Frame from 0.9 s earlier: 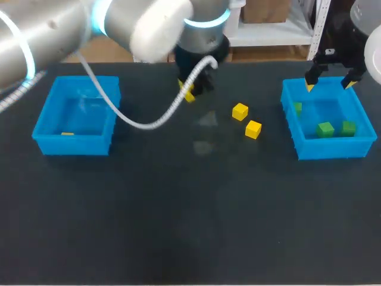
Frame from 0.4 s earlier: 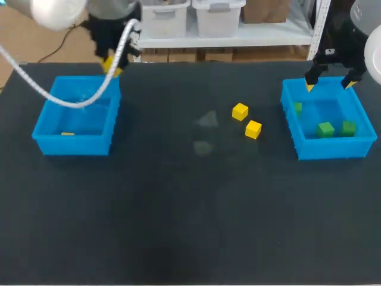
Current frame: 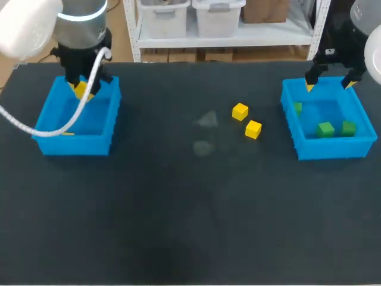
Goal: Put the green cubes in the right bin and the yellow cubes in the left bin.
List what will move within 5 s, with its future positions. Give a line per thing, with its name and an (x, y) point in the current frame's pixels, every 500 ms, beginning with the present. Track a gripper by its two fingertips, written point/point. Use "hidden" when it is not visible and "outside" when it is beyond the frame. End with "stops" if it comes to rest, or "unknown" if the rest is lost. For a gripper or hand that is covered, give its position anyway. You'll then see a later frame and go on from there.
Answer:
yellow cube: (82, 91) (96, 136) (96, 136) (96, 136) (96, 136) hidden hidden hidden hidden (96, 136) (96, 136)
yellow cube: (240, 111) (240, 111) (240, 111) (240, 111) (240, 111) (239, 111) (227, 111) (174, 114) (121, 116) (75, 120) (63, 129)
robot's left gripper: (77, 89)/(89, 95) (76, 70)/(108, 86) (147, 73)/(174, 93) (197, 94)/(221, 113) (219, 98)/(242, 117) (228, 100)/(249, 118) (233, 108)/(240, 115) (193, 62)/(202, 69) (90, 73)/(101, 78) (66, 90)/(89, 97) (143, 67)/(172, 80)

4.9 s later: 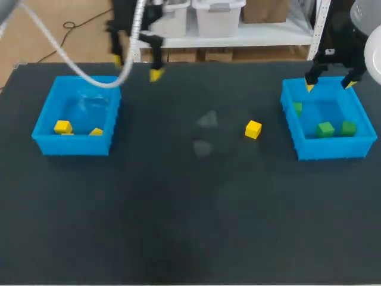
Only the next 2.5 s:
robot's left gripper: (122, 67)/(152, 79) (209, 88)/(232, 106) (226, 112)/(253, 128) (234, 120)/(261, 137) (235, 120)/(261, 136) (242, 132)/(253, 141)

